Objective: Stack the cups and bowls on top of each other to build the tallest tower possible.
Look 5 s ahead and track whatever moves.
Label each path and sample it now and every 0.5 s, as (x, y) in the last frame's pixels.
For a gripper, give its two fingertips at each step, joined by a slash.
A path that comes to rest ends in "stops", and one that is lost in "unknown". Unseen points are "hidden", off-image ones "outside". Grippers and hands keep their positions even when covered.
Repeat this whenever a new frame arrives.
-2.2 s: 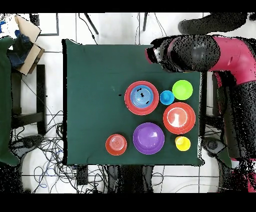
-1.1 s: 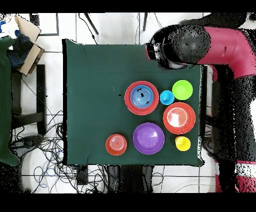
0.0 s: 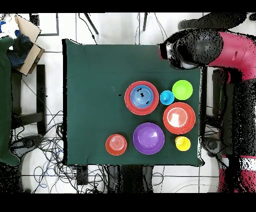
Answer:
gripper: (172, 50)/(172, 50) (170, 54)/(170, 54) (169, 55)/(169, 55) (164, 57)/(173, 56) (164, 57)/(173, 56) (166, 56)/(175, 55) (172, 53)/(182, 52) (176, 55)/(185, 54) (169, 59)/(179, 57) (162, 64)/(171, 63) (162, 64)/(171, 62)

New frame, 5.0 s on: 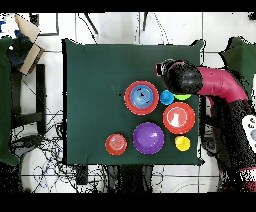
gripper: (162, 64)/(171, 62) (163, 66)/(171, 64) (161, 68)/(169, 66) (164, 68)/(172, 67) (181, 64)/(190, 64) (178, 62)/(187, 62) (170, 71)/(179, 70) (169, 75)/(178, 74) (171, 70)/(180, 69) (165, 73)/(174, 72) (167, 72)/(177, 71)

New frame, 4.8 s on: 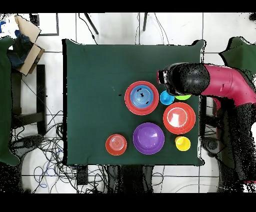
gripper: (165, 74)/(174, 72) (171, 72)/(180, 71) (170, 76)/(179, 75) (169, 79)/(177, 78) (165, 82)/(173, 81) (167, 85)/(167, 85) (165, 86)/(171, 85) (165, 85)/(172, 84) (170, 86)/(178, 85) (179, 90)/(187, 89) (177, 91)/(185, 90)

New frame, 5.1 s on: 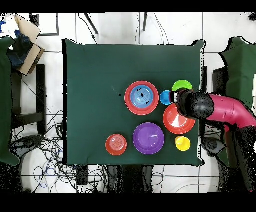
small blue cup: (167, 98) (167, 98) (167, 98) (167, 98) (167, 98) (169, 97) (172, 97) (175, 97) (181, 96) hidden hidden
small green bowl: (182, 90) (182, 90) (182, 90) (182, 90) (182, 90) (183, 89) (186, 88) stops
gripper: (176, 91)/(185, 90) (170, 102)/(179, 101) (168, 105)/(176, 104) (163, 103)/(171, 102) (159, 102)/(167, 101) (162, 99)/(167, 99) (166, 96)/(166, 96) (167, 95)/(167, 95) (177, 94)/(177, 94) (183, 93)/(183, 93) (186, 90)/(186, 90)

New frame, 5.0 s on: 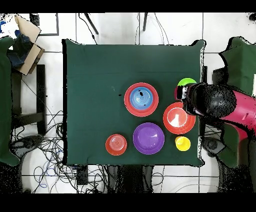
small blue cup: hidden (188, 83) (186, 78) (184, 72) (184, 68) (184, 68) (185, 69) (184, 74) (180, 83) (176, 90) (166, 89)
gripper: (186, 89)/(186, 89) (182, 81)/(182, 81) (178, 75)/(178, 75) (177, 69)/(177, 69) (177, 65)/(177, 65) (177, 66)/(177, 66) (178, 66)/(178, 66) (175, 72)/(175, 72) (170, 84)/(170, 84) (165, 89)/(165, 89) (156, 88)/(156, 88)

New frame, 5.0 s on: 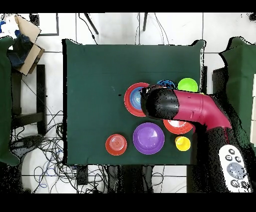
small blue cup: (166, 89) (163, 89) (165, 84) (165, 83) (165, 85) (164, 88) (164, 85) (168, 77) (181, 85) (185, 105) (179, 112)
gripper: (157, 88)/(157, 88) (154, 88)/(154, 88) (156, 83)/(156, 83) (157, 80)/(157, 80) (157, 83)/(157, 83) (156, 86)/(156, 86) (155, 84)/(155, 84) (158, 74)/(158, 74) (171, 77)/(171, 77) (178, 98)/(178, 98) (172, 109)/(172, 109)

